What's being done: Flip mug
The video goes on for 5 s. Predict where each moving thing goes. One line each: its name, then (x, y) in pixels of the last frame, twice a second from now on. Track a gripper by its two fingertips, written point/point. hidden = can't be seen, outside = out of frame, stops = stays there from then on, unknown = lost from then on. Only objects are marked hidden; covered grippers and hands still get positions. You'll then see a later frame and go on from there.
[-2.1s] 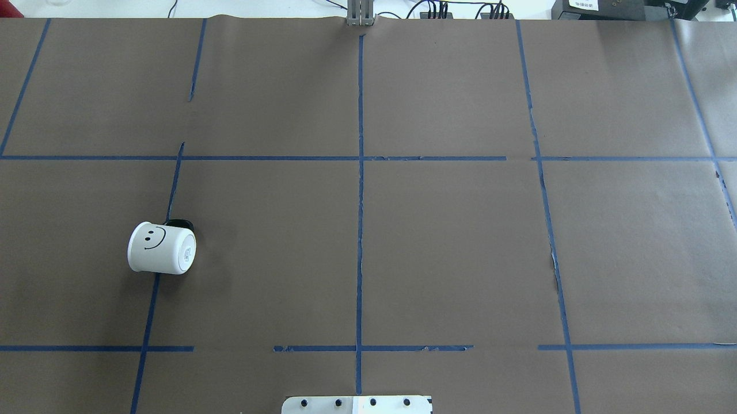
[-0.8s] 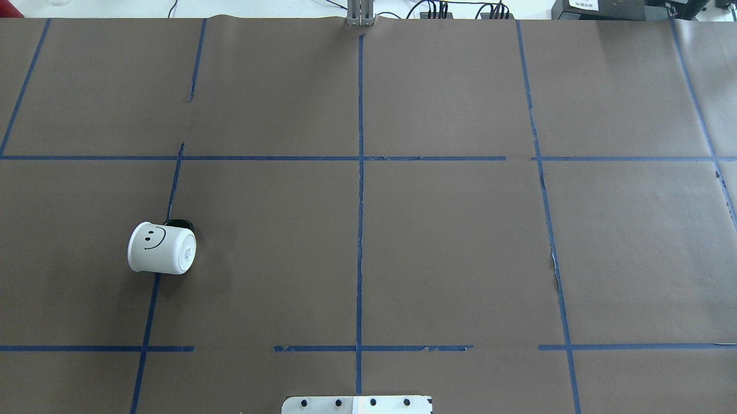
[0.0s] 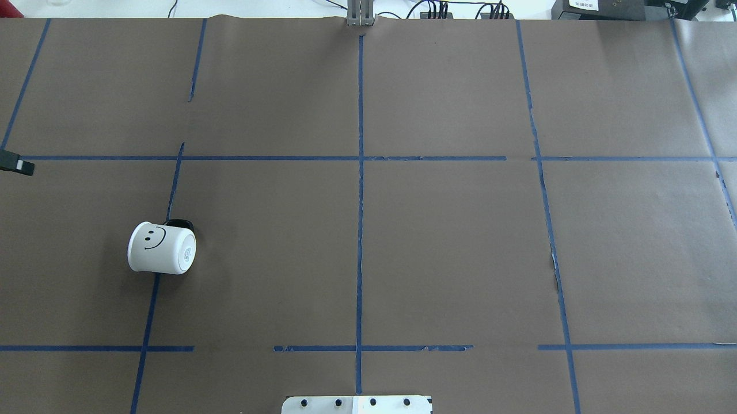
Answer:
white smiley mug with black handle: (162, 247) (162, 247) (162, 247) (162, 247) (162, 247) (163, 248) (166, 248) (194, 247) (240, 225) (286, 199) (320, 194)
robot's left gripper: (7, 171)/(45, 172) (91, 209)/(124, 200) (124, 222)/(149, 211) (122, 229)/(136, 221) (134, 238)/(145, 231) (150, 238)/(159, 230) (169, 241)/(171, 239) (201, 244)/(201, 243) (255, 211)/(257, 210) (309, 179)/(311, 178) (351, 171)/(353, 169)

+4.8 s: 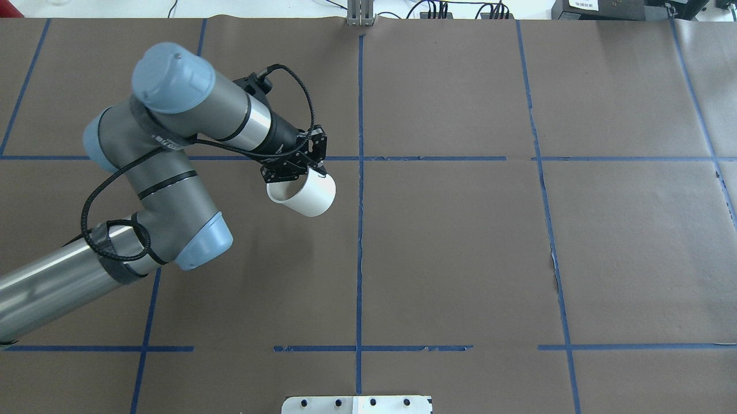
white smiley mug with black handle: (302, 191) (345, 198) (355, 219) (356, 224) stops
robot's left gripper: (334, 168)/(336, 167) (365, 184)/(367, 182) (371, 209)/(373, 208) (368, 220)/(377, 215) (357, 221)/(394, 200) (299, 192)/(346, 172) (153, 143)/(205, 142) outside/(4, 125) outside outside outside

